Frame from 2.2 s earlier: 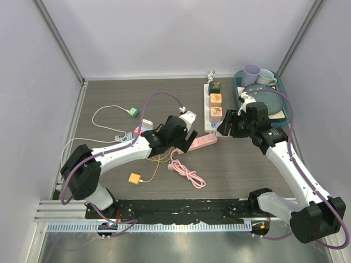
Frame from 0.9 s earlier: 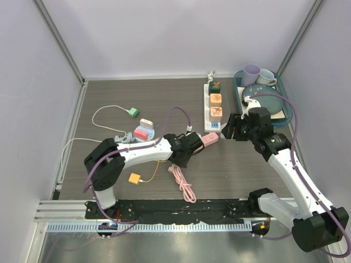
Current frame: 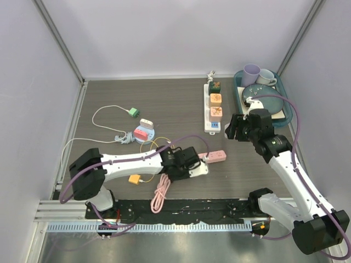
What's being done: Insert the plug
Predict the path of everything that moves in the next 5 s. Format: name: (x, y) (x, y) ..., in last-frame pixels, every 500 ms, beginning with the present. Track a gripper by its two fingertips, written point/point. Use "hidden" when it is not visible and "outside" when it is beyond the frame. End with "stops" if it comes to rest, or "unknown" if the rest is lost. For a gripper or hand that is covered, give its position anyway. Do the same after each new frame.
pink power strip: (206, 158) (203, 155) (201, 156) (198, 160) (196, 162) (194, 164) stops
white cube adapter: (230, 130) (221, 136) (215, 145) (210, 153) (201, 153) (191, 153) (189, 154) stops
robot's left gripper: (176, 175)/(176, 176) (169, 147)/(174, 161) (160, 153)/(170, 162) (155, 143)/(166, 151) (149, 126)/(167, 134) (111, 114)/(133, 114) (101, 120)/(123, 118) stops
robot's right gripper: (227, 130)/(240, 131) (216, 136)/(227, 135) (211, 143)/(221, 143) (205, 156)/(216, 156) (201, 151)/(212, 147) (190, 153)/(198, 145) (186, 158)/(192, 150) stops

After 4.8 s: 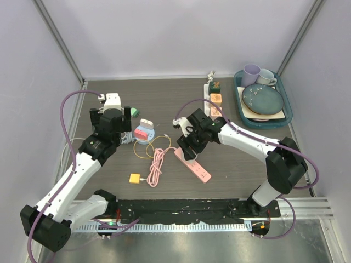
robot's left gripper: (101, 120)/(123, 118) (101, 120)/(123, 119) (101, 120)/(123, 119) (100, 120)/(123, 118) (99, 120)/(122, 118) (98, 120)/(120, 118) (98, 120)/(120, 118) (98, 120)/(121, 118) (109, 139)/(130, 135) (120, 168)/(139, 161) (126, 178)/(141, 167)
robot's right gripper: (186, 158)/(193, 150) (186, 158)/(193, 150) (187, 161)/(195, 152) (186, 160)/(194, 152) (186, 162)/(194, 154) (186, 163)/(195, 154) (186, 161)/(195, 153) (186, 161)/(197, 150) (185, 149)/(200, 138) (190, 157)/(204, 147) (191, 159)/(205, 147)

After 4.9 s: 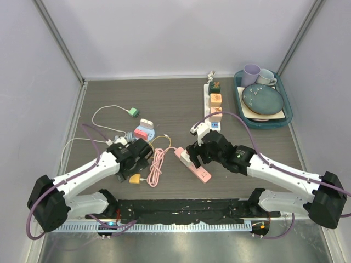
yellow charger plug: (134, 179) (134, 179) (132, 175) hidden hidden (142, 124) (154, 127) (160, 126) (163, 127) stops
robot's left gripper: (126, 177)/(142, 167) (127, 183)/(139, 170) (132, 176)/(137, 171) (92, 118)/(98, 112) (78, 87)/(86, 80) (134, 126)/(140, 120) (155, 132)/(158, 126) (160, 131)/(163, 125) (163, 131)/(165, 124) stops
robot's right gripper: (191, 158)/(204, 147) (190, 159)/(203, 147) (189, 159)/(202, 148) (189, 160)/(202, 149) (189, 157)/(202, 146) (177, 145)/(188, 136) (164, 133)/(174, 127) (163, 128)/(174, 124) (165, 136)/(173, 133) (162, 130)/(170, 126) (163, 129)/(167, 127)

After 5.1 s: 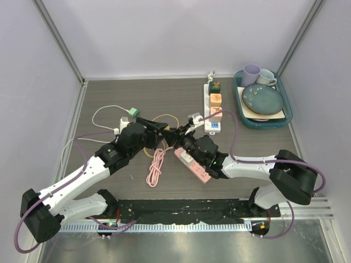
yellow charger plug: (166, 128) (186, 117) (200, 139) (200, 151) (199, 160) (198, 166) (197, 165) (196, 163) hidden hidden (205, 146)
robot's left gripper: (163, 135)/(166, 124) (139, 133)/(151, 119) (132, 125)/(153, 122) (127, 124)/(148, 126) (118, 122)/(140, 124) (117, 122)/(139, 124) (128, 124)/(149, 131) (157, 140)/(172, 151) (167, 161)/(182, 163) (153, 160)/(169, 161) (147, 171)/(155, 172)
robot's right gripper: (162, 130)/(167, 128) (185, 119)/(191, 117) (202, 139)/(207, 136) (199, 152)/(202, 147) (198, 167)/(199, 162) (199, 169)/(200, 163) (197, 168)/(198, 162) (198, 157)/(200, 152) (205, 150)/(209, 145) stops

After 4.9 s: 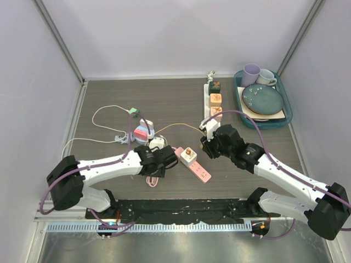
pink power strip: (193, 165) (196, 159) (195, 142) (193, 142) (194, 141) (188, 140) (188, 140) (189, 140) (190, 140) (188, 141) (187, 141)
white cube adapter: (188, 156) (194, 149) (201, 133) (198, 132) (199, 132) (189, 129) (188, 129) (189, 129) (190, 129) hidden hidden
yellow charger plug: (205, 146) (205, 148) (205, 151) hidden hidden (202, 146) (194, 141) (193, 142) (193, 144) hidden hidden
robot's left gripper: (145, 171)/(158, 172) (154, 152)/(155, 152) (162, 127)/(164, 129) (164, 126)/(181, 129) (179, 154)/(196, 154) (179, 154)/(188, 153) (169, 154)/(182, 153) (131, 126)/(149, 123) (113, 131)/(132, 128) (110, 129)/(129, 127) (109, 129)/(128, 127)
robot's right gripper: (204, 148)/(208, 144) (202, 149)/(207, 145) (203, 152)/(207, 148) (213, 143)/(218, 140) (214, 137)/(220, 135) (203, 146)/(207, 143) (192, 142)/(195, 137) (191, 142)/(192, 137) (192, 146)/(193, 140) (191, 144)/(192, 139) (181, 148)/(181, 142)

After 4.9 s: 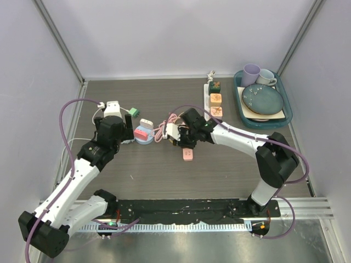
robot's left gripper: (109, 129)/(128, 127) (109, 129)/(127, 127) (108, 129)/(127, 127) (109, 129)/(128, 127) (109, 129)/(128, 127) (110, 129)/(128, 127) (110, 129)/(128, 127) (111, 129)/(130, 128) (112, 117)/(130, 110) (125, 116)/(138, 107) (128, 117)/(134, 113)
robot's right gripper: (182, 147)/(182, 141) (185, 148)/(185, 142) (188, 144)/(189, 139) (191, 145)/(193, 140) (191, 145)/(193, 140) (192, 146)/(193, 141) (203, 159)/(207, 149) (203, 149)/(213, 135) (207, 138)/(222, 128) (205, 138)/(221, 130) (204, 138)/(219, 130)

